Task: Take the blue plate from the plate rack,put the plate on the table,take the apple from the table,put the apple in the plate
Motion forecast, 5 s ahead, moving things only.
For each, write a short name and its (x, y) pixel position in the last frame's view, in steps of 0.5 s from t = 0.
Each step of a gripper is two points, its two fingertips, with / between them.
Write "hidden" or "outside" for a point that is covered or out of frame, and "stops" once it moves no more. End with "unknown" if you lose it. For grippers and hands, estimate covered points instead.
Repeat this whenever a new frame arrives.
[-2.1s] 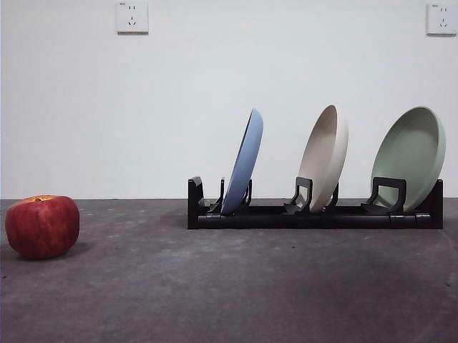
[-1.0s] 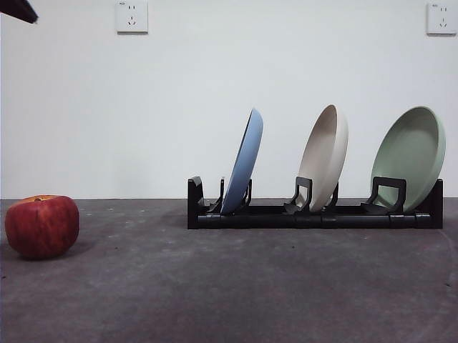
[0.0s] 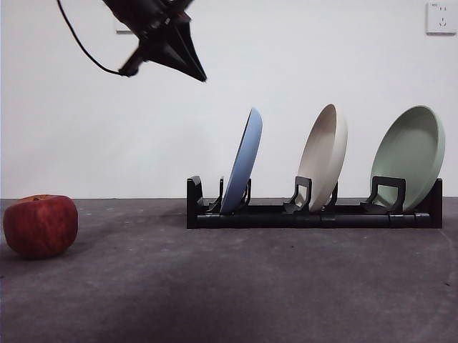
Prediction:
blue plate: (242, 161) (242, 161) (242, 161) (240, 161) (239, 143) (221, 81) (174, 36) (155, 81) (184, 204) (186, 271) (186, 271)
left gripper: (204, 81)/(207, 79) (230, 100)/(252, 80) (242, 143)/(267, 127) (254, 132)/(262, 131) (250, 109)/(257, 108) (240, 64)/(248, 63) outside outside (196, 205)/(206, 221) (192, 290)/(208, 320) outside
right gripper: outside outside outside outside outside outside outside outside (448, 66)/(453, 69) (449, 67)/(454, 70) (406, 48)/(421, 60)

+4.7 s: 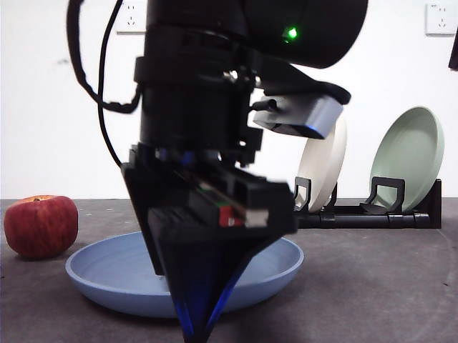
red apple: (42, 227) (42, 227) (42, 227) (42, 227) (44, 226) (49, 224) (54, 224) (62, 217) (132, 101) (196, 32) (225, 120)
right gripper: (449, 68)/(455, 71) (365, 31)/(388, 51) (185, 3)/(221, 49) (69, 66)/(119, 102) (0, 140)/(61, 159) (0, 205)/(70, 205) (1, 227)/(84, 220) (25, 229)/(93, 215) (100, 111)/(162, 97) (166, 39)/(226, 27) (191, 125)/(257, 116)

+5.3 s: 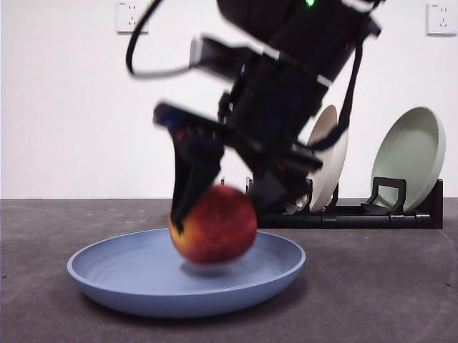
red apple: (213, 224) (215, 234) (201, 232) (195, 222) (199, 221) stops
right gripper: (177, 231)/(244, 217) (177, 240)/(247, 227) (165, 210)/(235, 214) (159, 135)/(231, 147) outside outside outside outside outside outside outside

